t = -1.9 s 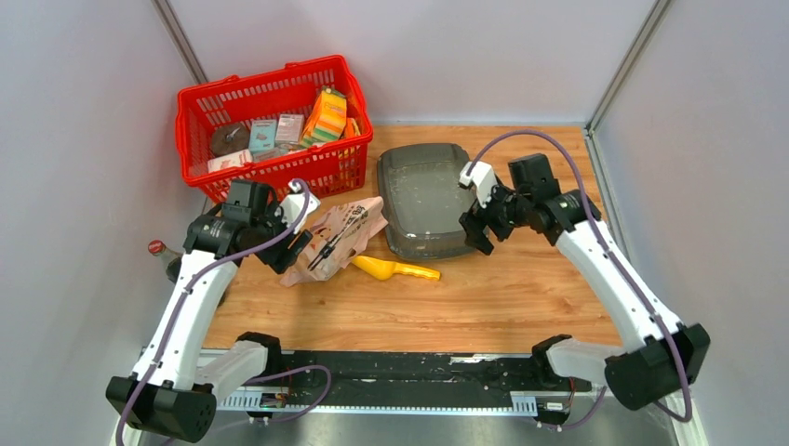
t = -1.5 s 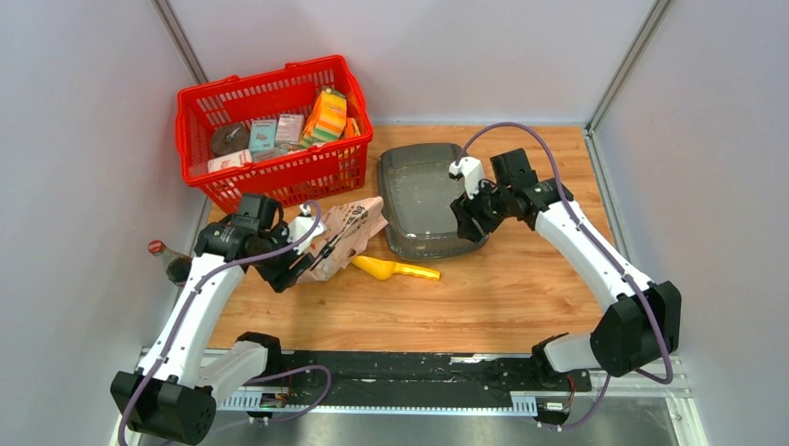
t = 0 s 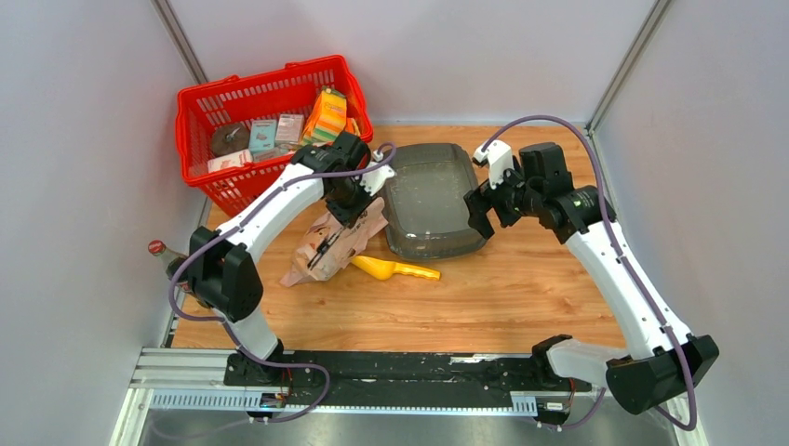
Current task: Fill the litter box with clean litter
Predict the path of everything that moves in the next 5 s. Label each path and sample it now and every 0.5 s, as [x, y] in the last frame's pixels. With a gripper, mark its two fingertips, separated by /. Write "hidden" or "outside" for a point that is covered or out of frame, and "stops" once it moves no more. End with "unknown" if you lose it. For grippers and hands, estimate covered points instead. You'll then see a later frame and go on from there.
pink cat litter bag: [334, 240] [326, 229] [328, 223] [332, 247] [332, 248] [332, 248] [332, 248] [327, 259] [321, 276] stops
black bag clip: [323, 253] [294, 233] [329, 243] [350, 239] [350, 239] [350, 239] [350, 239] [337, 252] [337, 235] [327, 232] [326, 232]
robot's left gripper: [350, 223]/[353, 226] [323, 206]/[323, 206] [314, 203]/[314, 203] [304, 215]/[323, 212] [331, 191]/[330, 218] [344, 191]/[332, 211] [332, 208]/[326, 216] [315, 230]/[315, 230] [313, 256]/[313, 256] [307, 248]/[317, 259] [294, 262]/[299, 266]
robot's right gripper: [470, 223]/[497, 199] [464, 221]/[489, 198] [457, 219]/[483, 198] [446, 222]/[470, 200] [449, 230]/[472, 206] [460, 249]/[481, 221] [462, 238]/[485, 210] [442, 224]/[461, 199] [413, 226]/[427, 198] [381, 228]/[383, 196] [358, 236]/[354, 204]

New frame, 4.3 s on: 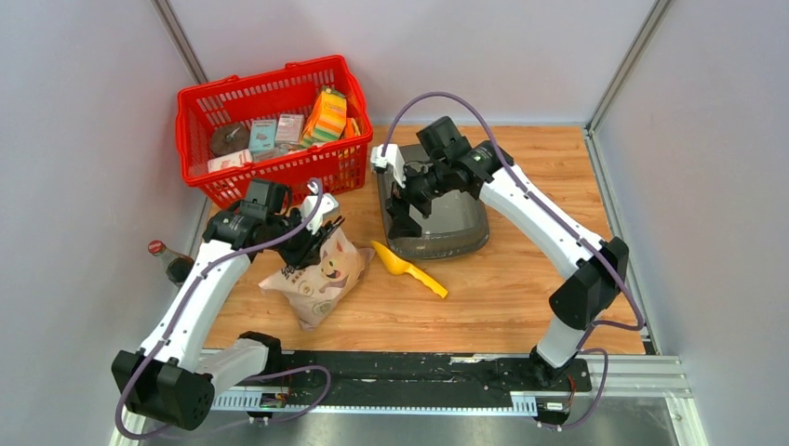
pink cat litter bag: [320, 277] [320, 277] [320, 277] [324, 276] [325, 275] [325, 273] [329, 267] [336, 256] [339, 251] stops
black bag clip: [328, 233] [325, 232] [327, 233] [331, 236] [333, 238] [333, 237] [335, 230] [350, 220] [368, 207] [428, 239] [486, 270]
robot's left gripper: [312, 252]/[320, 261] [287, 251]/[301, 262] [302, 267]/[302, 267] [311, 262]/[311, 262] [312, 259]/[312, 259] [312, 259]/[312, 259] [312, 253]/[312, 253] [320, 240]/[320, 240] [323, 238]/[323, 238] stops
robot's right gripper: [389, 236]/[393, 204] [363, 230]/[363, 198] [346, 234]/[343, 202] [343, 234]/[338, 206] [342, 244]/[337, 225] [338, 238]/[336, 226] [342, 228]/[341, 218] [357, 220]/[357, 214] [356, 210]/[356, 204] [456, 223]/[458, 219] [475, 266]/[477, 266]

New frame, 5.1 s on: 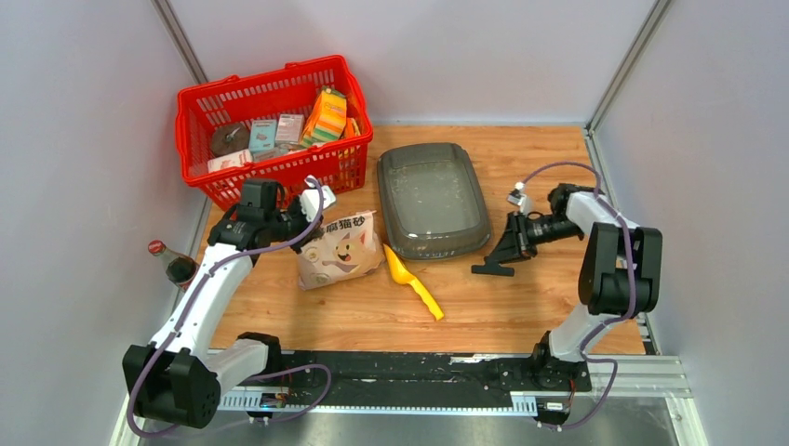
pink cat litter bag: [339, 250] [339, 250] [340, 253] [338, 250] [334, 242] [333, 241] [334, 241] [338, 238] [340, 239] [340, 238] [338, 233]
black bag clip: [493, 269] [508, 274] stops
robot's left gripper: [323, 232]/[323, 232] [323, 233]/[323, 233] [325, 241]/[325, 241] [325, 251]/[325, 252] [286, 210]/[306, 222] [261, 225]/[280, 216] [292, 215]/[292, 215] [306, 215]/[306, 215] [310, 219]/[310, 219] [309, 220]/[309, 220] [289, 202]/[307, 216]
robot's right gripper: [488, 260]/[491, 261] [502, 260]/[512, 267] [481, 201]/[504, 191] [433, 193]/[450, 180] [373, 191]/[385, 181] [372, 184]/[385, 176] [378, 187]/[391, 176] [366, 192]/[374, 182] [343, 212]/[349, 205] [350, 221]/[352, 219] [347, 195]/[347, 195]

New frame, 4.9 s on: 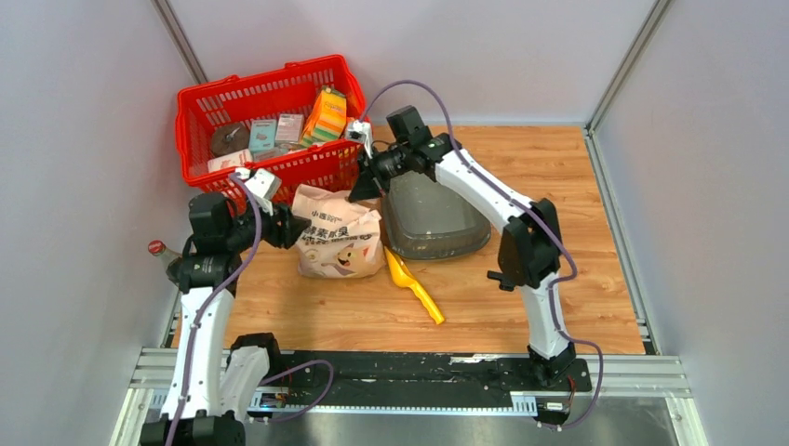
pink cat litter bag: [338, 234] [338, 227] [339, 228] [340, 232] [339, 235] [337, 238] [336, 242] [332, 250] [329, 253] [329, 234] [327, 224]
robot's left gripper: [294, 210]/[311, 220] [296, 185]/[308, 212] [317, 179]/[322, 208] [322, 189]/[321, 201] [310, 193]/[310, 193] [295, 204]/[295, 204] [294, 211]/[294, 211] [288, 219]/[288, 219] [280, 236]/[280, 236] [285, 193]/[285, 193] [284, 190]/[284, 190]
robot's right gripper: [349, 201]/[349, 201] [334, 204]/[334, 204] [335, 205]/[335, 205] [338, 209]/[338, 209] [351, 184]/[359, 163] [353, 191]/[373, 171] [359, 216]/[382, 193] [363, 238]/[388, 212] [370, 225]/[371, 224] [366, 197]/[366, 197] [357, 178]/[357, 178]

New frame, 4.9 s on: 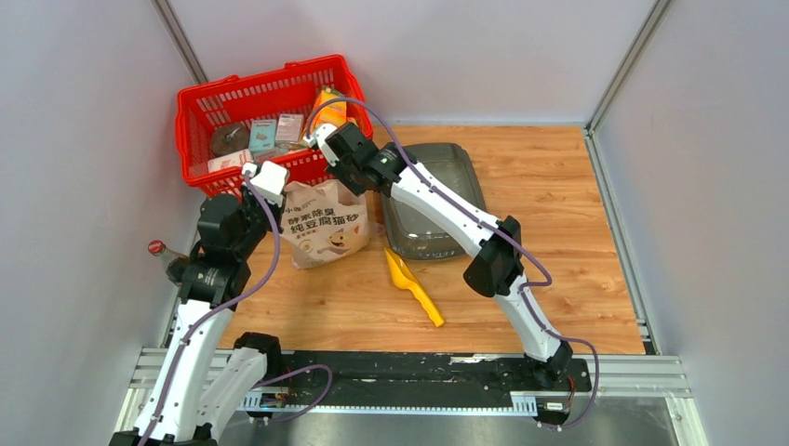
pink cat litter bag: [327, 224] [325, 221] [325, 214] [325, 213] [325, 215] [319, 207] stops
yellow plastic scoop: [411, 286] [411, 286] [411, 286] [411, 286] [402, 288] [403, 258] [392, 224] [379, 205] [375, 199] [373, 198] [380, 199]
robot's left gripper: [283, 190]/[283, 190] [290, 186]/[290, 186] [285, 178]/[285, 178] [283, 179]/[283, 179] [284, 181]/[284, 181] [270, 172]/[292, 185] [330, 170]/[342, 188] [361, 184]/[369, 198] [361, 182]/[367, 192] [370, 189]/[370, 189] [369, 199]/[369, 199]
robot's right gripper: [358, 179]/[358, 179] [354, 181]/[377, 151] [424, 295]/[436, 266] [416, 313]/[430, 293] [429, 315]/[434, 308] [433, 266]/[432, 256] [435, 201]/[432, 192] [413, 174]/[410, 165] [415, 180]/[412, 171] [419, 190]/[417, 165] [444, 138]/[461, 135]

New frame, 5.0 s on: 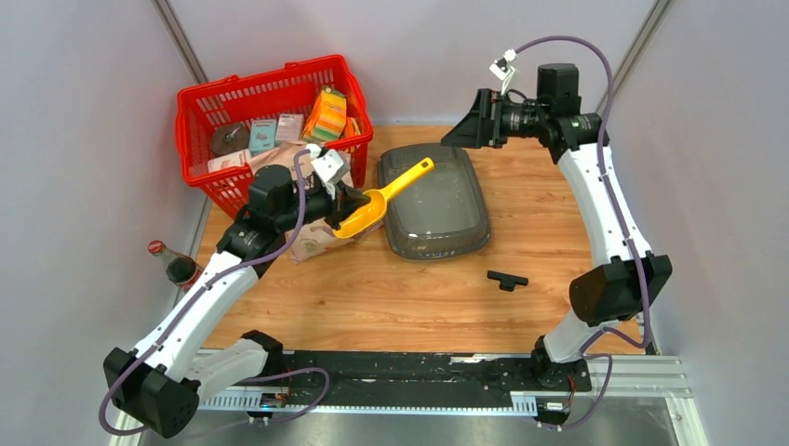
yellow plastic scoop: [381, 200] [388, 180] [394, 172] [398, 167] [399, 164] [411, 152] [423, 149] [423, 154] [420, 157] [403, 147] [377, 148]
robot's left gripper: [369, 197]/[369, 197] [379, 177]/[379, 177] [386, 168]/[386, 168] [388, 161]/[388, 161] [389, 160]/[389, 160] [375, 152]/[387, 164] [307, 140]/[323, 159] [297, 131]/[310, 153] [282, 135]/[297, 157] [294, 164]/[294, 164] [296, 197]/[296, 197]
robot's right gripper: [441, 141]/[457, 141] [422, 145]/[430, 151] [413, 144]/[420, 149] [413, 146]/[418, 149] [410, 143]/[415, 146] [415, 136]/[418, 136] [432, 138]/[435, 135] [428, 143]/[432, 141] [427, 141]/[430, 139] [420, 134]/[424, 131] [373, 140]/[377, 136]

